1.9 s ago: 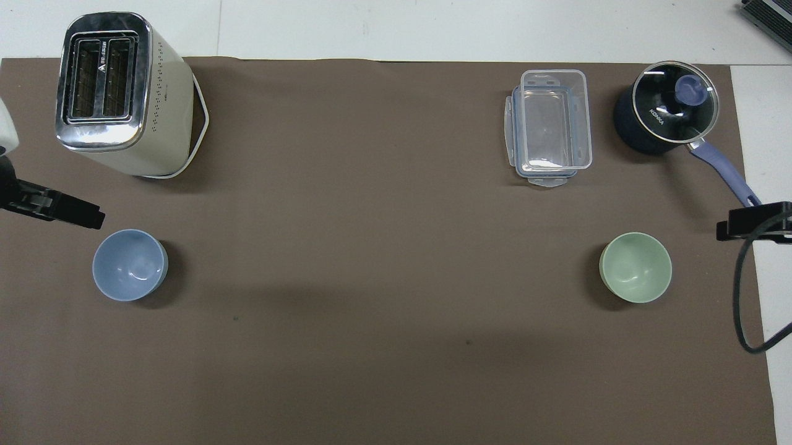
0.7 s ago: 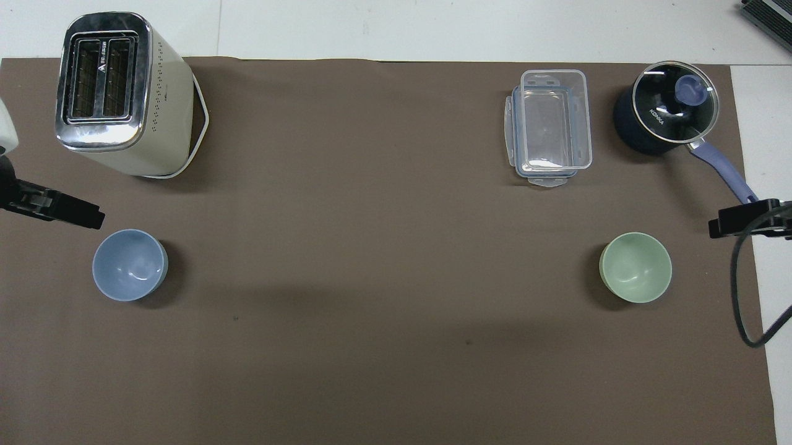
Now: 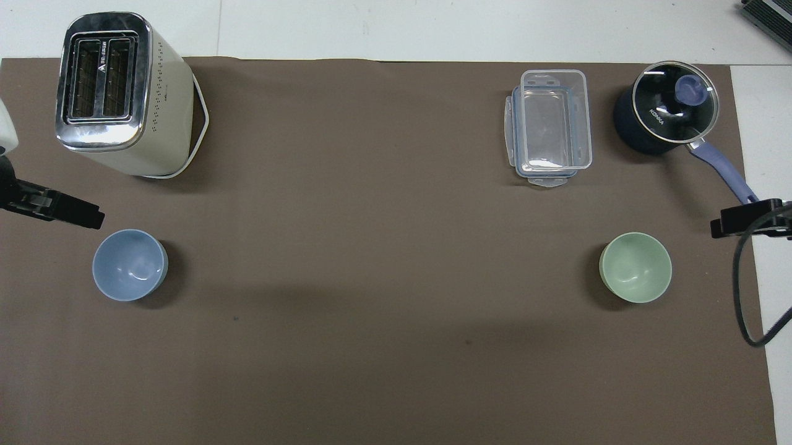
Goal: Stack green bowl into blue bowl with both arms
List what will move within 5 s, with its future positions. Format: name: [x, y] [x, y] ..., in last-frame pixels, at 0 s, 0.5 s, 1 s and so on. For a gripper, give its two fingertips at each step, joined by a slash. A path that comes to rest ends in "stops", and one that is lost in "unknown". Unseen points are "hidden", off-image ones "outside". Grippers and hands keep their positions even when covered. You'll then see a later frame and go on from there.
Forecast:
left gripper: [104, 215]/[100, 227] [104, 215]/[100, 227] [104, 215]/[100, 227] [105, 214]/[100, 227] [109, 217]/[104, 230] [105, 224]/[101, 237] [99, 242]/[95, 253] [105, 251]/[101, 263] [117, 255]/[113, 265] [124, 260]/[120, 269] [116, 262]/[110, 270]

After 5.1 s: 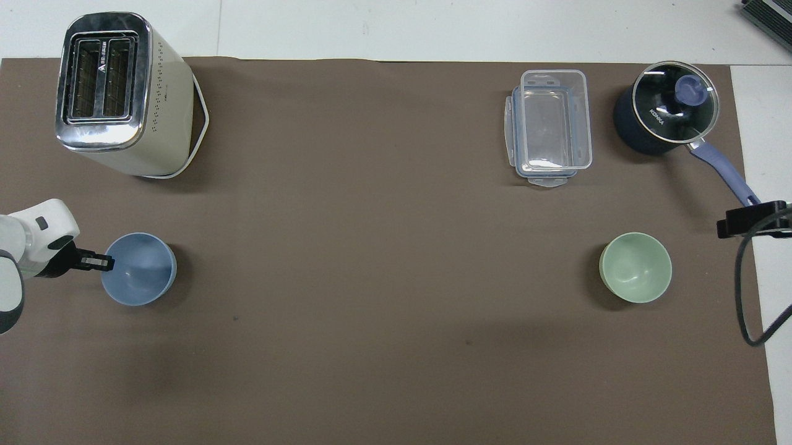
blue bowl: [137, 268] [148, 276] [234, 270] [351, 283] [381, 291] [402, 302] stops
left gripper: [114, 262]/[108, 269] [124, 267]/[118, 275] [215, 261]/[207, 268] [341, 279]/[332, 286] [375, 289]/[367, 295] [386, 290]/[381, 300] [352, 265]/[351, 280] [243, 233]/[240, 251] [167, 220]/[164, 235] [95, 205]/[91, 221] [92, 206]/[87, 222]
right gripper: [717, 221]/[719, 237] [718, 222]/[719, 237] [717, 222]/[719, 239] [717, 222]/[719, 239] [716, 223]/[719, 239] [703, 226]/[705, 240] [669, 232]/[672, 244] [650, 246]/[654, 258] [644, 256]/[649, 267] [641, 266]/[647, 277] [651, 261]/[658, 270]

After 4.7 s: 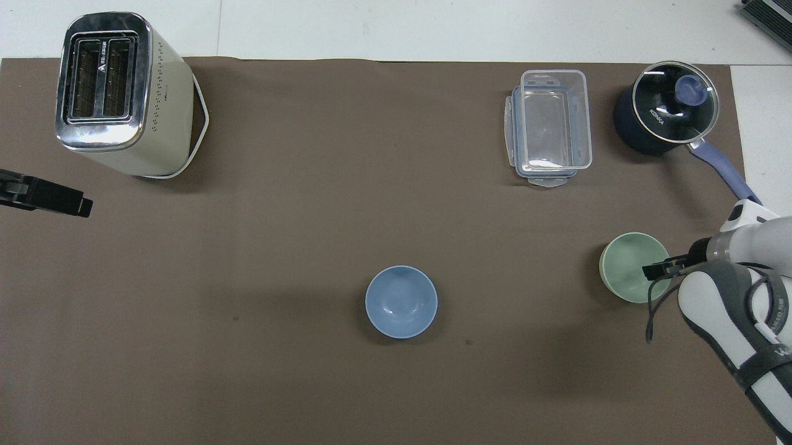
green bowl: [636, 267] [640, 263] [651, 266] [646, 273] [569, 282] [447, 300] [423, 305] [409, 308] stops
right gripper: [642, 268]/[648, 278] [658, 256]/[665, 264] [674, 254]/[682, 262] [669, 258]/[678, 267] [591, 268]/[600, 277] [462, 291]/[468, 300] [435, 297]/[441, 306] [419, 300]/[425, 309] stops

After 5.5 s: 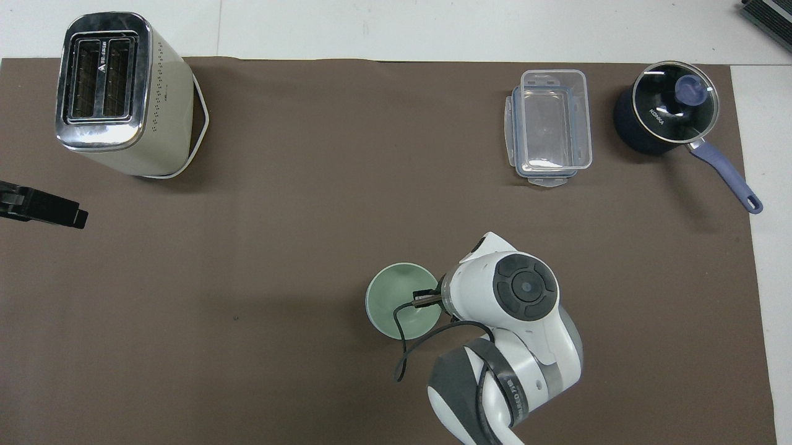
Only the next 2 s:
right gripper: [413, 295]/[420, 304] [408, 298]/[414, 307] [407, 297]/[412, 307] [415, 274]/[417, 286] [472, 228]/[474, 243]

